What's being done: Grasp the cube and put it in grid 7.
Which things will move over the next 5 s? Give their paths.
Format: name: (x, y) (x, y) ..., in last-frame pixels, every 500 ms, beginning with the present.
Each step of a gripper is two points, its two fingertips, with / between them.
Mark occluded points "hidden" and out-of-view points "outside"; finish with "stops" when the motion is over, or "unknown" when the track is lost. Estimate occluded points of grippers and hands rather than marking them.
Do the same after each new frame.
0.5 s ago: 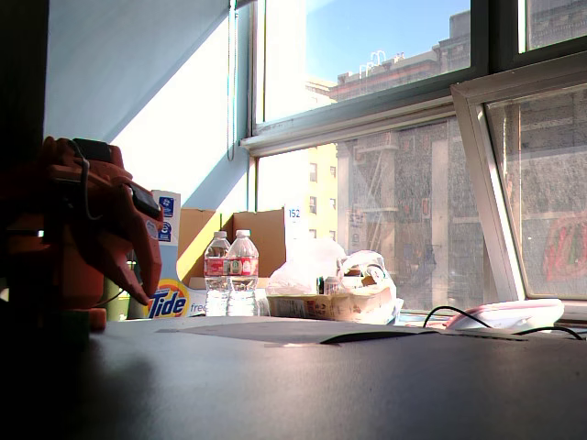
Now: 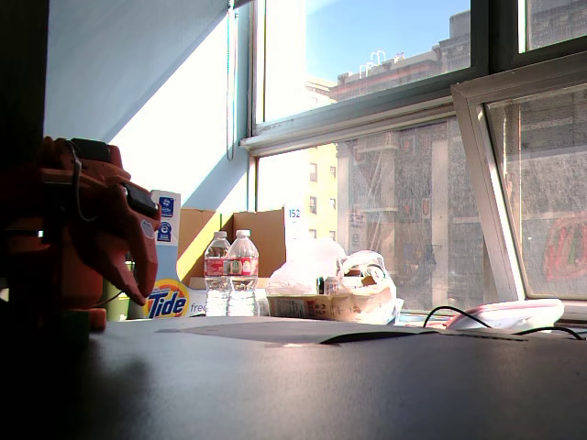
small green cube: (70, 327) (70, 327) (70, 327) (70, 327) (70, 327) (70, 327) (70, 327) (70, 327) (71, 313) (228, 249) (282, 275)
red robot gripper: (142, 305)/(147, 297) (142, 305)/(147, 297) (142, 305)/(147, 297) (145, 305)/(150, 297) (134, 293)/(138, 285) (92, 308)/(113, 298) (51, 322)/(88, 311) (46, 335)/(92, 328) (43, 328)/(96, 323) (217, 259)/(240, 249) (276, 282)/(290, 274)

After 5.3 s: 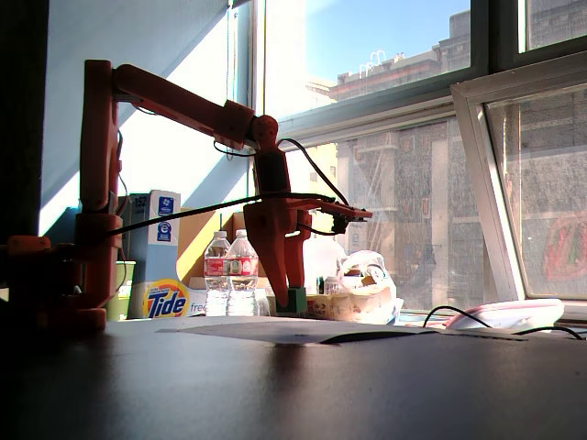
small green cube: (291, 301) (309, 306) (306, 309) (303, 312) stops
red robot gripper: (283, 307)/(297, 302) (304, 313)/(315, 305) (284, 244)/(293, 236) (264, 176)/(271, 168) (228, 181)/(234, 173) (181, 236)/(186, 228) (141, 285)/(145, 276) (127, 303)/(132, 294) stops

